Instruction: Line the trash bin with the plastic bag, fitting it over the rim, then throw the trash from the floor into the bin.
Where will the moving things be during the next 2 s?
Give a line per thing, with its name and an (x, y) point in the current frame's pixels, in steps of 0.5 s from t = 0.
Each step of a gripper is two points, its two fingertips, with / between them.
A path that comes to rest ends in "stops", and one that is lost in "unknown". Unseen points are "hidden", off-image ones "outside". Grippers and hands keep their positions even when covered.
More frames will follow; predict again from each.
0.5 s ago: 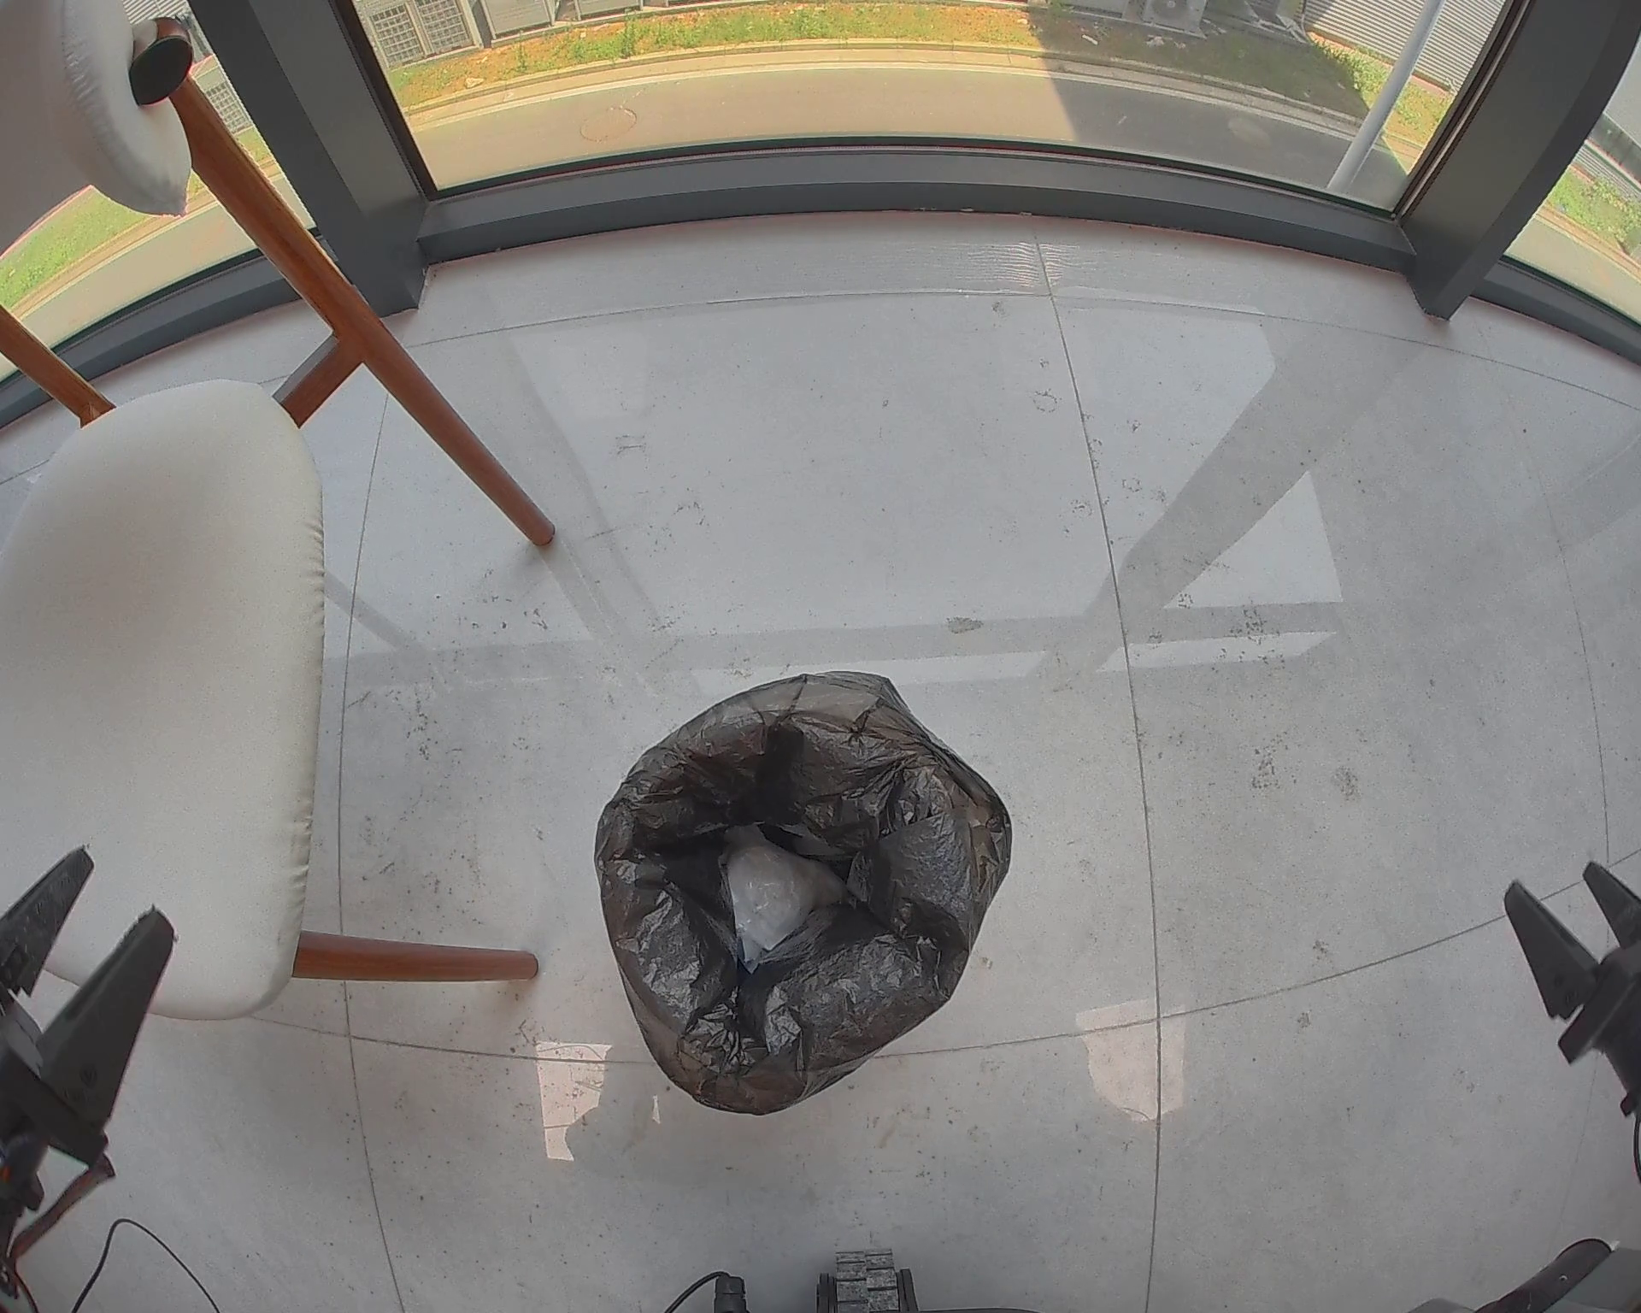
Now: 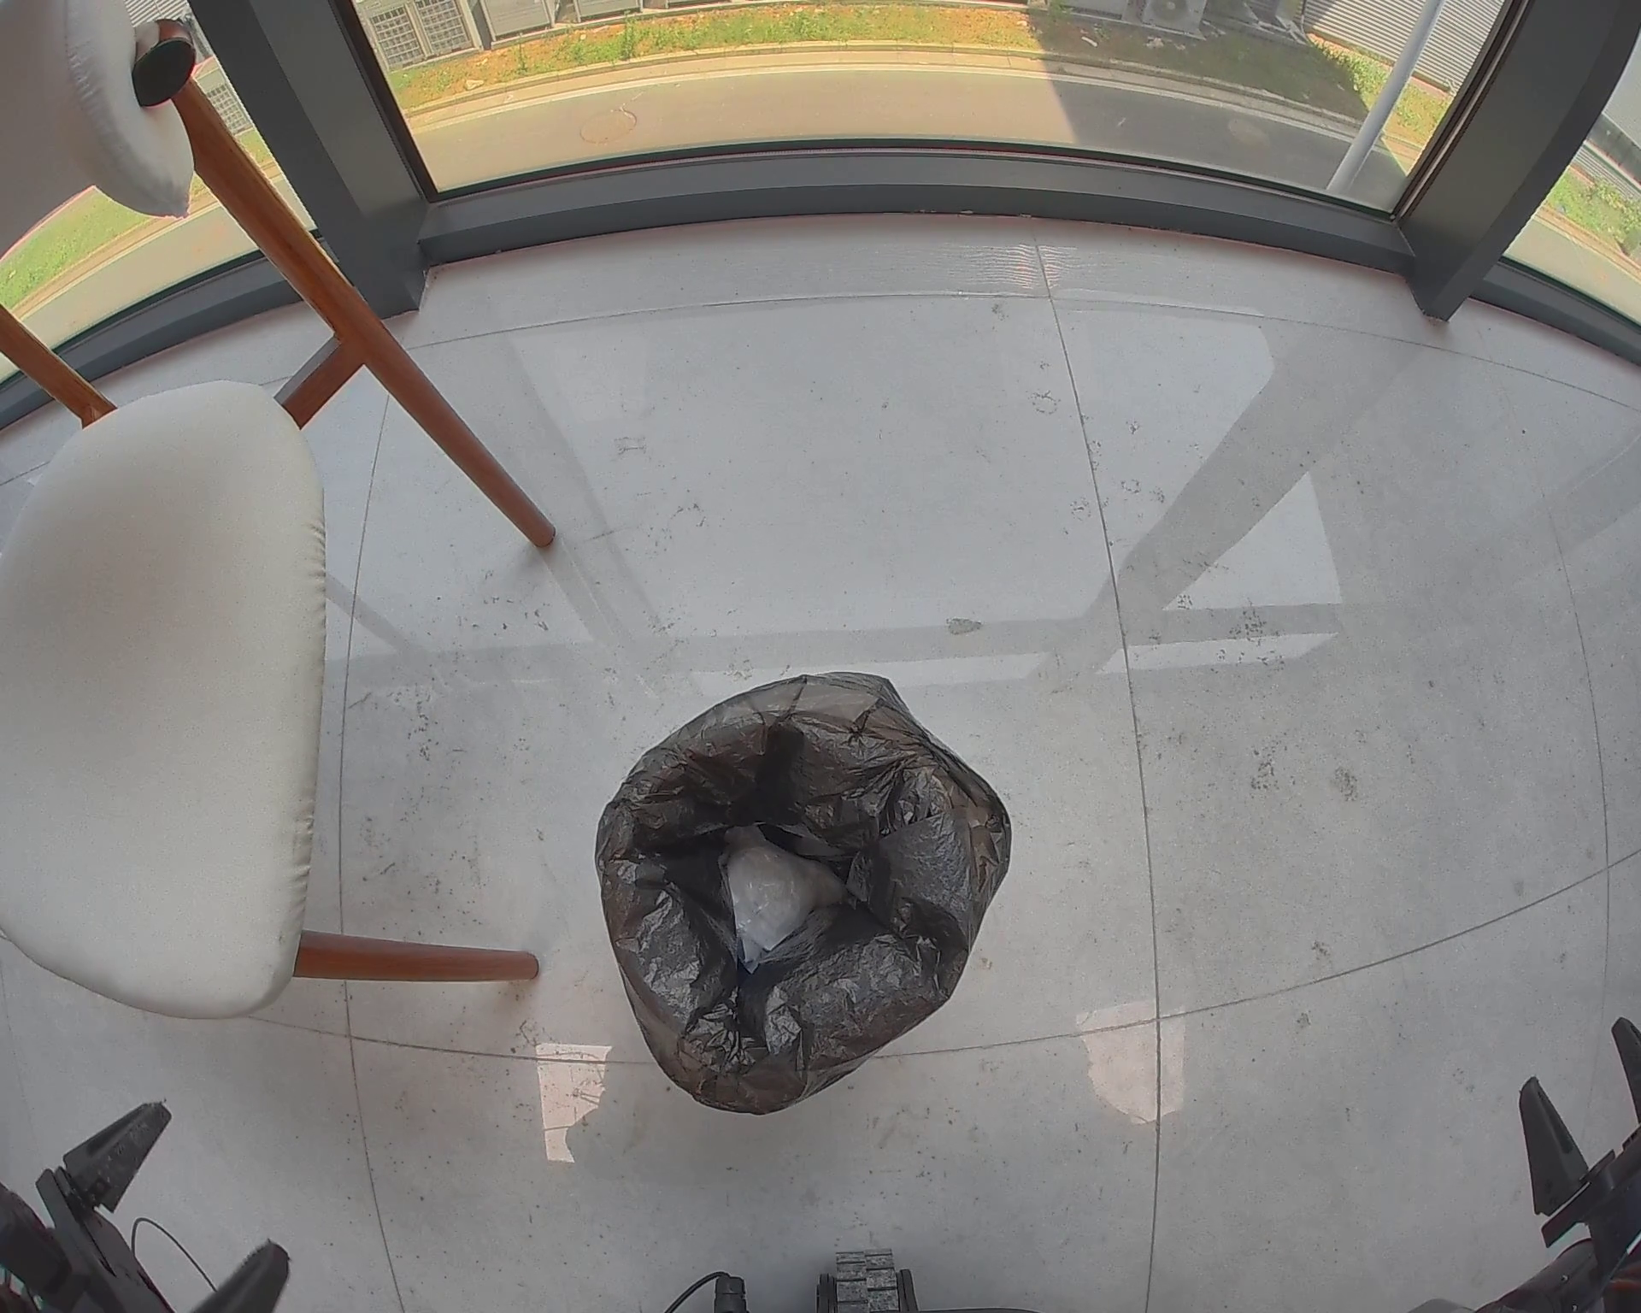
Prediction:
robot's left gripper: (161, 1107)/(268, 1229) (98, 1103)/(213, 1181) (72, 1108)/(185, 1157) (87, 1111)/(209, 1176) (87, 1110)/(208, 1175)
robot's right gripper: (1527, 1088)/(1613, 1033) (1568, 1076)/outside (1548, 1097)/(1634, 1041) stops

